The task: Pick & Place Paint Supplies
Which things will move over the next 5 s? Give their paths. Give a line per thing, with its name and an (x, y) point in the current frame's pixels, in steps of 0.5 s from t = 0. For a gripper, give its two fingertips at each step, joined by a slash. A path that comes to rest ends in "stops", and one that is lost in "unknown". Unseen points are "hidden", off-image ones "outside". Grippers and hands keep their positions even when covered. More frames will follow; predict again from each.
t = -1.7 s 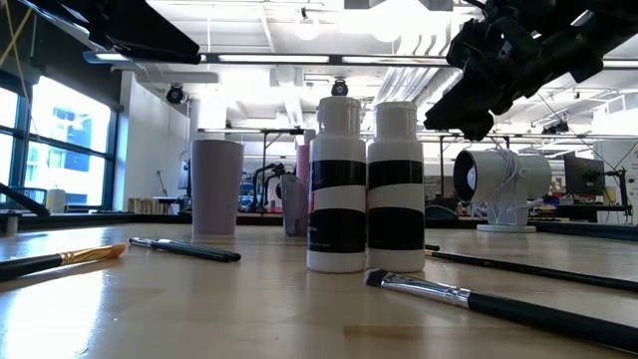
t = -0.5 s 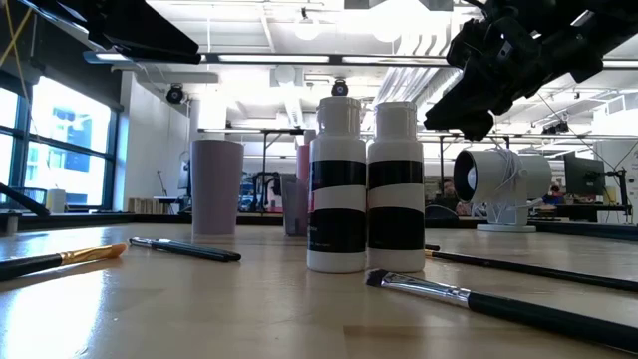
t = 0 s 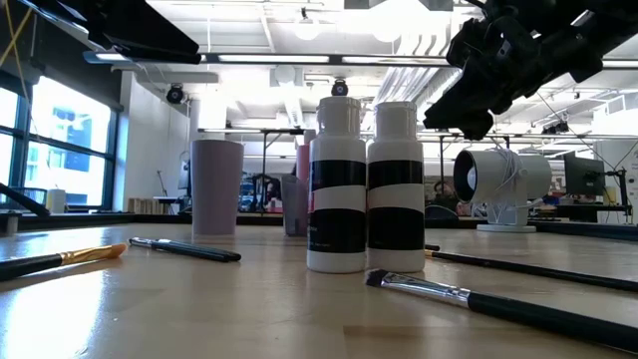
robot's left gripper: (201, 57)/(198, 48) (201, 57)/(199, 48) (199, 62)/(197, 54) (198, 65)/(195, 59) (198, 66)/(194, 60) (197, 68)/(193, 62) (196, 69)/(193, 63) (196, 69)/(193, 63) (193, 75)/(190, 69) stops
robot's right gripper: (425, 117)/(423, 125) (423, 114)/(421, 122) (416, 55)/(412, 67) (420, 75)/(410, 85) (429, 103)/(406, 120) (415, 101)/(384, 127) (410, 100)/(377, 130) (399, 104)/(370, 134) (390, 107)/(362, 137) (386, 113)/(365, 135) (382, 112)/(369, 127)

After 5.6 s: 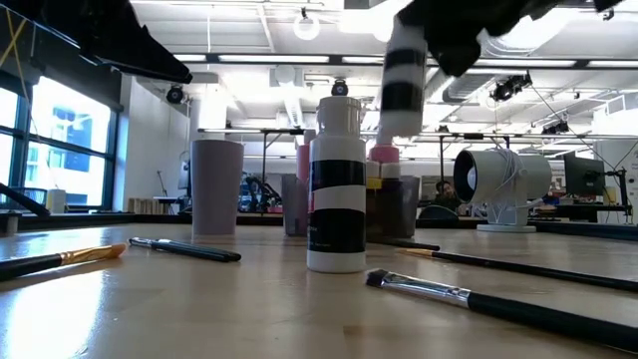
white paint bottle with black stripes: (404, 76) (394, 46) (379, 85) (370, 123) (367, 148) (367, 169) hidden hidden hidden hidden hidden
robot's right gripper: (398, 22)/(392, 38) (390, 10)/(392, 21) (374, 57)/(379, 64) (364, 97)/(371, 102) (359, 117)/(366, 120) (359, 137)/(366, 140) (356, 155)/(364, 157) (352, 138)/(364, 141) outside/(377, 13) outside outside/(391, 3)

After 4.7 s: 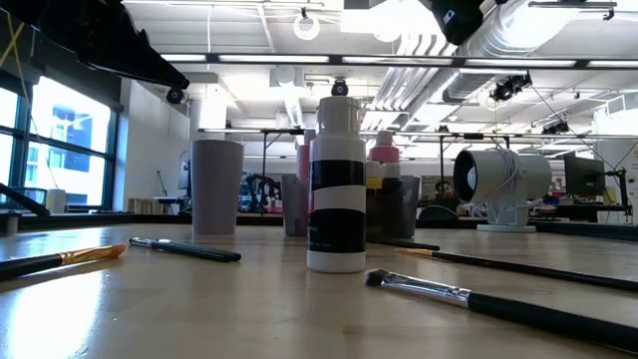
robot's right gripper: outside outside/(381, 9) outside/(373, 26) (366, 33)/(350, 69) (377, 37)/(359, 73) (349, 53)/(339, 88) (338, 77)/(330, 106) (335, 86)/(328, 114) (337, 108)/(329, 132) (327, 118)/(320, 142) (326, 119)/(320, 141)

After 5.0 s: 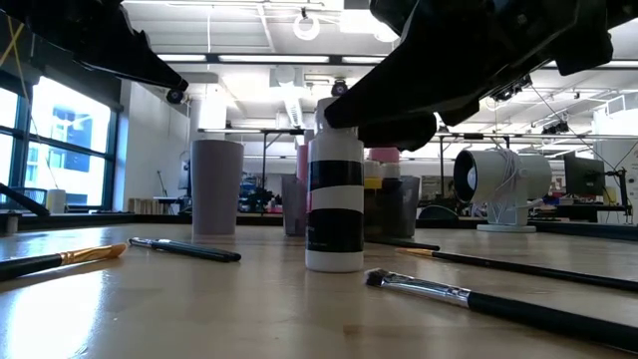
white paint bottle with black stripes: (335, 186) (334, 164) (334, 142) (334, 117) (337, 83) (342, 100) (347, 122) (348, 147) (349, 169) (350, 175) hidden
robot's right gripper: (326, 119)/(320, 141) (327, 122)/(323, 135) (325, 110)/(320, 124) (332, 64)/(329, 80) (335, 37)/(337, 47) (338, 73)/(343, 79) (344, 94)/(351, 98) (340, 128)/(346, 130) (342, 138)/(349, 140) (343, 146)/(350, 147) (342, 161)/(350, 162)

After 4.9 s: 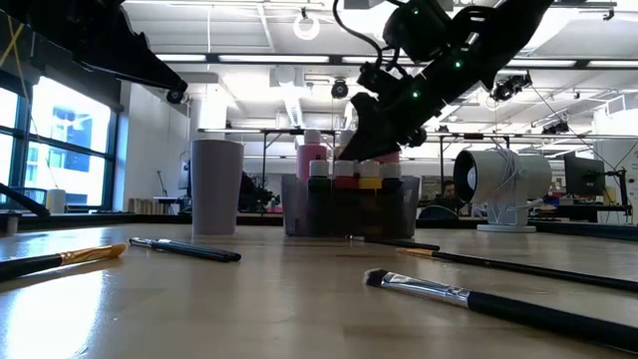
robot's right gripper: (342, 160)/(349, 161) (341, 158)/(351, 159) (355, 59)/(359, 68) (412, 55)/(410, 62) (415, 50)/(415, 50) (437, 14)/(437, 15) (484, 16)/(484, 16) (506, 22)/(506, 23) (488, 14)/(488, 15) outside outside

